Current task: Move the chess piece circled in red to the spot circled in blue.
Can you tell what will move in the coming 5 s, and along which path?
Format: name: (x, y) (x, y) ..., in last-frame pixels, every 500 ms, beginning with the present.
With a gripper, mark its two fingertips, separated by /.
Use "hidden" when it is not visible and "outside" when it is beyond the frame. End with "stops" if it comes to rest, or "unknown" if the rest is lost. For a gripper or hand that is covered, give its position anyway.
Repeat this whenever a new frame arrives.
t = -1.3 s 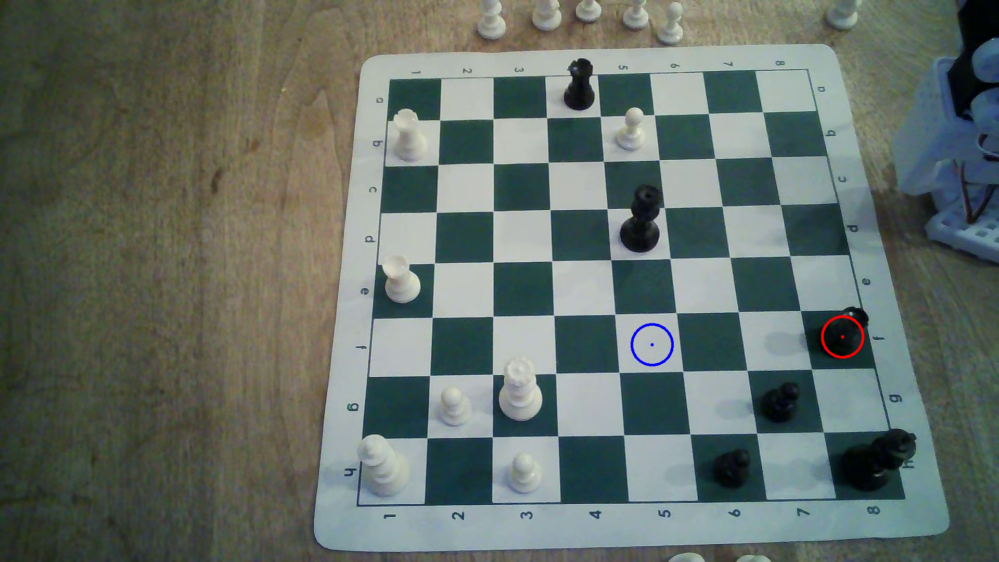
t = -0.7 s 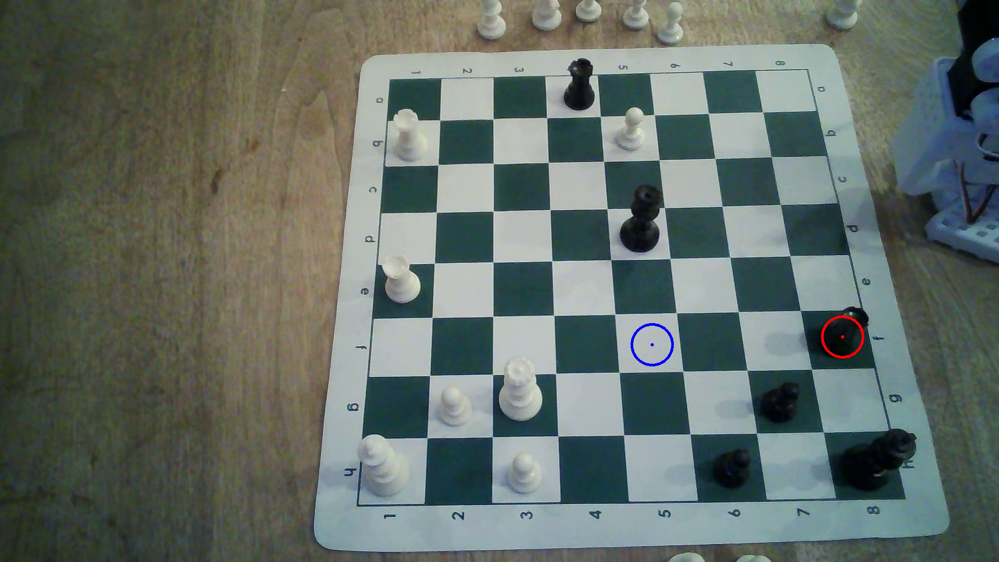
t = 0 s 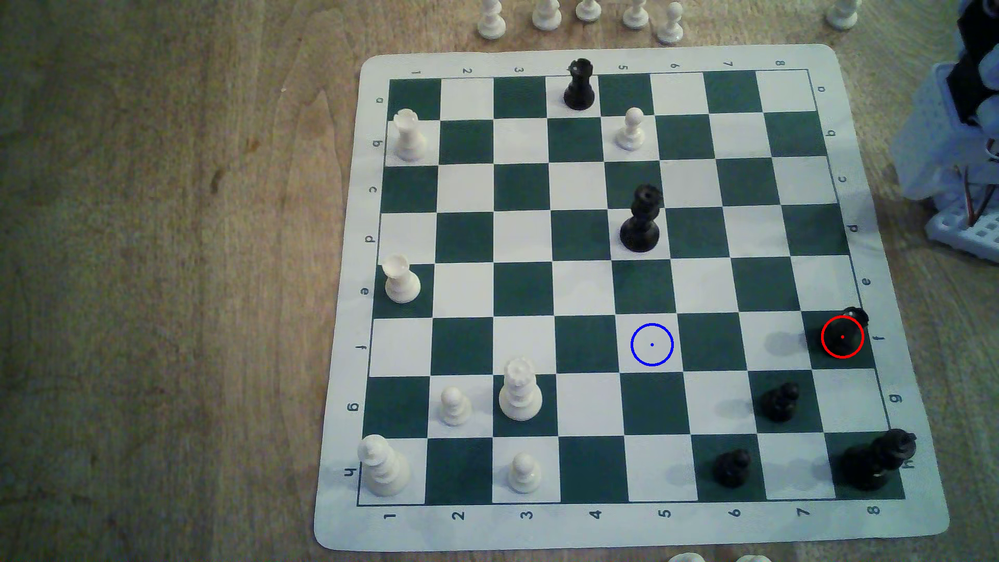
black rook: (844, 331) (844, 331) (844, 331) (844, 331) (844, 331) (844, 331) (845, 328) (845, 316) (763, 289) (678, 311) (656, 329)
gripper: outside (755, 164)/(771, 185) (850, 239)/(904, 282) (841, 295)/(880, 323) (834, 307)/(872, 334) (826, 309)/(851, 328) (832, 310)/(853, 325) (842, 304)/(851, 310) (769, 277)/(777, 285) (677, 307)/(685, 315) (664, 317)/(671, 325)

